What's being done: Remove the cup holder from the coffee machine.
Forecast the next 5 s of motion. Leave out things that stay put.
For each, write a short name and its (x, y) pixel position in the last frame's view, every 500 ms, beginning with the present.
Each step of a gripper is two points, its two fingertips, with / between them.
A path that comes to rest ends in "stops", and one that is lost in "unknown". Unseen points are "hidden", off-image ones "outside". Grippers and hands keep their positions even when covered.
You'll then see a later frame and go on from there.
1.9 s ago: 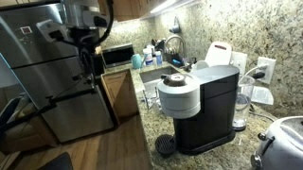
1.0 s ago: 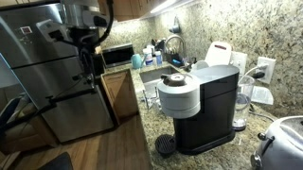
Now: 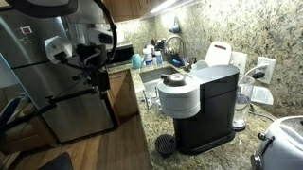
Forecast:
gripper: (105, 98)/(96, 86) (121, 101)/(111, 88) (125, 111)/(115, 96) (133, 122)/(124, 106) (134, 124)/(125, 108) (131, 132)/(123, 114) (130, 155)/(122, 132) (136, 163)/(128, 138) (148, 156)/(140, 132) (148, 154)/(140, 131) (148, 153)/(140, 130)

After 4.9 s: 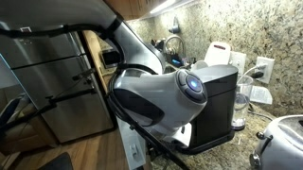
gripper: (148, 153)/(140, 130) (148, 154)/(139, 131) (141, 162)/(134, 137) (146, 160)/(139, 136) (151, 154)/(144, 132) (159, 151)/(151, 129) (158, 153)/(150, 132) (155, 160)/(146, 137) (158, 160)/(148, 137) (158, 155)/(149, 133) (165, 155)/(156, 132)

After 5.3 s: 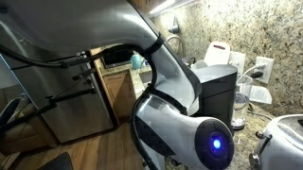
gripper: (169, 153)/(160, 131) (174, 156)/(164, 134) (177, 159)/(167, 136) (171, 162)/(162, 139) (171, 162)/(162, 140) (171, 162)/(162, 140) (171, 162)/(162, 140) (170, 165)/(160, 142) (167, 167)/(157, 144) (166, 160)/(156, 138) (166, 157)/(156, 136)

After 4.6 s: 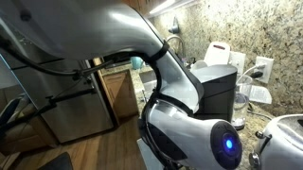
gripper: (166, 158)/(156, 136) (166, 157)/(156, 136) (168, 156)/(158, 134) (168, 156)/(158, 135) (169, 157)/(160, 135) (171, 158)/(162, 136) (174, 159)/(164, 137) (174, 159)/(164, 137) (169, 158)/(160, 136) stops

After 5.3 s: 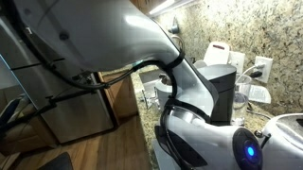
gripper: (175, 162)/(167, 139) (179, 168)/(171, 143) (178, 166)/(169, 142) (170, 162)/(163, 139) (163, 161)/(157, 138) (164, 157)/(160, 134) (165, 155)/(162, 133) (166, 155)/(162, 134) (166, 152)/(165, 142) stops

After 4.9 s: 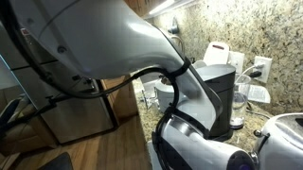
gripper: (167, 152)/(164, 142) (167, 152)/(164, 143) (167, 153)/(164, 144) (167, 154)/(164, 145) (168, 155)/(164, 146) (168, 155)/(164, 146) (166, 160)/(164, 150) (164, 167)/(162, 155) (165, 167)/(162, 150) (165, 168)/(162, 149) outside/(163, 146)

